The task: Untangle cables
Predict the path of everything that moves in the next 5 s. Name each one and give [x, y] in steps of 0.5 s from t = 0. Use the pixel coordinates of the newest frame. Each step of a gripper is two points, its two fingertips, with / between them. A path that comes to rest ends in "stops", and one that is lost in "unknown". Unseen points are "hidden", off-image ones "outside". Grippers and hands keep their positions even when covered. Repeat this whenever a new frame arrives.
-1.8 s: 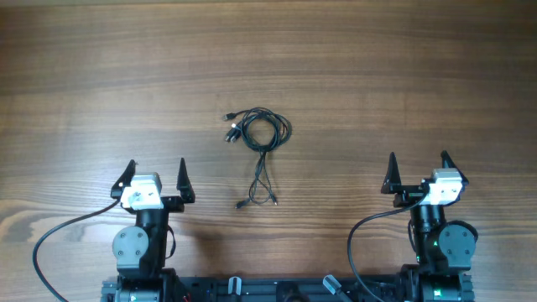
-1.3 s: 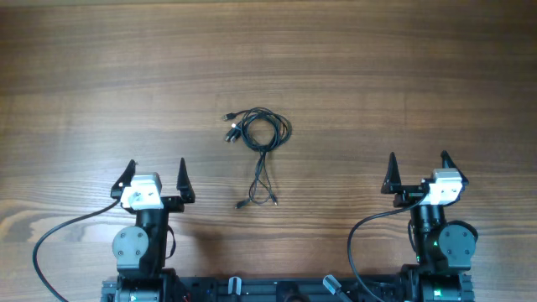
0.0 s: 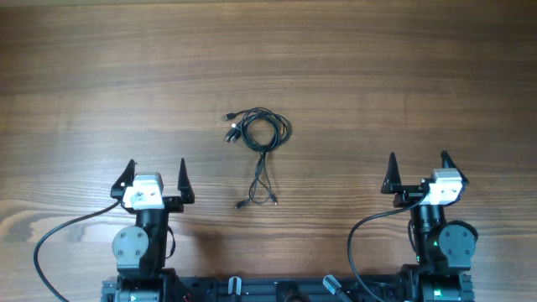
robot's left gripper: [134, 160]/[181, 160] [119, 146]/[174, 150] [32, 194]/[123, 198] outside outside/[11, 77] [99, 76]/[155, 61] [169, 119]/[182, 115] [198, 108]/[228, 98] [235, 120]/[263, 118] [236, 126]/[257, 125] [235, 114]/[258, 113]
robot's right gripper: [393, 154]/[441, 152] [393, 154]/[441, 152] [393, 154]/[441, 152] [393, 154]/[441, 152] [393, 154]/[441, 152] [393, 154]/[441, 152] [393, 154]/[441, 152] [393, 154]/[441, 152] [391, 153]/[439, 149] [368, 164]/[408, 146] [390, 115]/[443, 90]

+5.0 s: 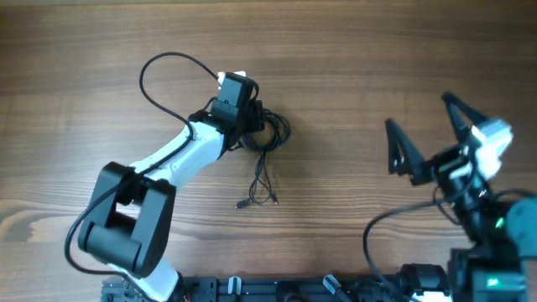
black cable bundle: [259, 143] [261, 141] [263, 138] [264, 138] [251, 135] [246, 134] [256, 133] [260, 128] [257, 128] [261, 133] [271, 145]
robot's left gripper: [235, 114]/[258, 113] [242, 107]/[252, 106] [216, 133]/[235, 126] [244, 142]/[257, 137] [247, 131]/[247, 131] [229, 127]/[230, 127] [244, 127]/[244, 127] [244, 124]/[256, 122] [230, 122]/[251, 117] [254, 123]/[256, 123] [249, 110]/[260, 109]
robot's right gripper: [390, 115]/[443, 90] [364, 71]/[390, 66] [296, 102]/[316, 99] [289, 112]/[307, 112] [278, 119]/[293, 120] [265, 122]/[282, 123] [270, 118]/[286, 120] [264, 117]/[264, 117] [263, 117]/[264, 117] [274, 124]/[275, 125] [281, 132]/[287, 134]

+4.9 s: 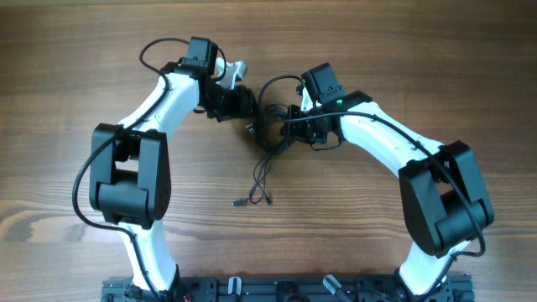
black cable bundle: [269, 143] [275, 154] [279, 158] [282, 161] [282, 163] [279, 157] [275, 145] [273, 142] [271, 139] [273, 133] [261, 108]
robot's left gripper: [247, 114]/[261, 112] [263, 121]/[278, 125] [263, 113]/[284, 119] [300, 137]/[317, 139] [283, 136]/[302, 137] [289, 127]/[299, 126] [303, 116]/[303, 116] [271, 116]/[297, 117] [277, 120]/[305, 123] [285, 115]/[302, 117] [290, 102]/[290, 102]
robot's right gripper: [282, 132]/[288, 134] [280, 137]/[293, 140] [301, 123]/[329, 135] [344, 114]/[372, 132] [344, 114]/[373, 132] [344, 114]/[373, 132] [344, 114]/[373, 132] [344, 114]/[373, 132] [344, 114]/[373, 132] [336, 117]/[365, 133] [336, 116]/[365, 131]

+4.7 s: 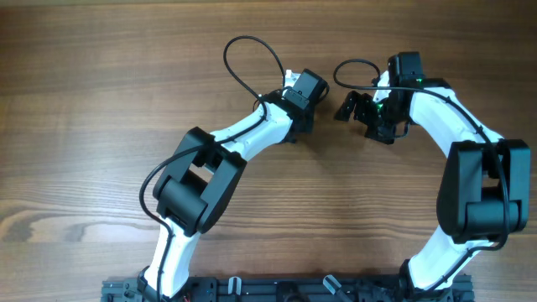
black cable bundle: [272, 130] [254, 94] [253, 86] [249, 90] [244, 84] [246, 86] [243, 90] stops
robot's left gripper: [293, 115]/[294, 115] [276, 78]/[277, 78] [260, 68]/[260, 68] [257, 68]/[257, 68] [252, 67]/[252, 66] stops
robot's right gripper: [336, 117]/[365, 133] [332, 111]/[358, 125] [309, 107]/[312, 109] [257, 93]/[257, 87] [254, 86]/[258, 82] [266, 91]/[268, 82] [242, 102]/[246, 92] [242, 99]/[246, 90] [247, 94]/[251, 86] [244, 95]/[248, 87] [245, 92]/[245, 91]

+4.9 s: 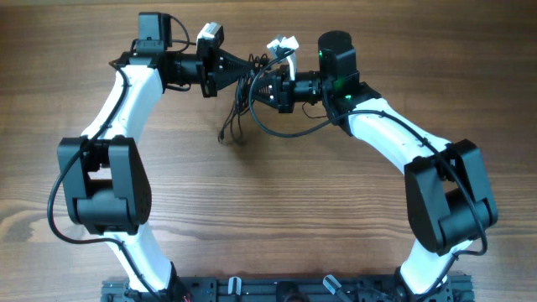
black cable bundle: [247, 91] [247, 95] [248, 99] [253, 105] [260, 118] [260, 126] [257, 109] [249, 104] [255, 113] [286, 122] [295, 128]
robot's left gripper: [252, 69]/[252, 69] [251, 76]/[248, 51] [248, 79]/[249, 67] [247, 94]/[255, 86] [252, 103]/[262, 100] [251, 113]/[253, 112] [240, 106]/[240, 105] [221, 113]/[221, 112] [193, 125]/[193, 125] [156, 96]/[156, 95] [175, 111]/[183, 99]
robot's right gripper: [245, 91]/[245, 91] [247, 94]/[247, 94] [252, 91]/[252, 91] [255, 91]/[255, 91] [265, 97]/[265, 98] [258, 104]/[258, 104] [277, 77]/[277, 77] [291, 77]/[291, 77] [315, 71]/[315, 71] [355, 94]/[356, 95] [368, 111]/[369, 111]

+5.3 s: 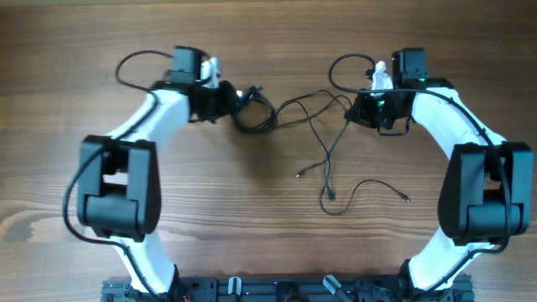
robot's left gripper: [231, 106]/[242, 102] [233, 109]/[245, 106] [236, 118]/[236, 118] [239, 87]/[239, 87] [244, 90]/[244, 90] [244, 93]/[244, 93] [242, 96]/[242, 96] [237, 98]/[237, 98] stops
robot's right gripper: [347, 116]/[347, 116] [344, 118]/[344, 118] [344, 118]/[344, 118] [358, 112]/[366, 114] [319, 69]/[334, 68] [289, 93]/[300, 92] [284, 105]/[285, 105] [270, 108]/[286, 107] [275, 127]/[288, 130] [263, 141]/[279, 146] [266, 136]/[278, 145]

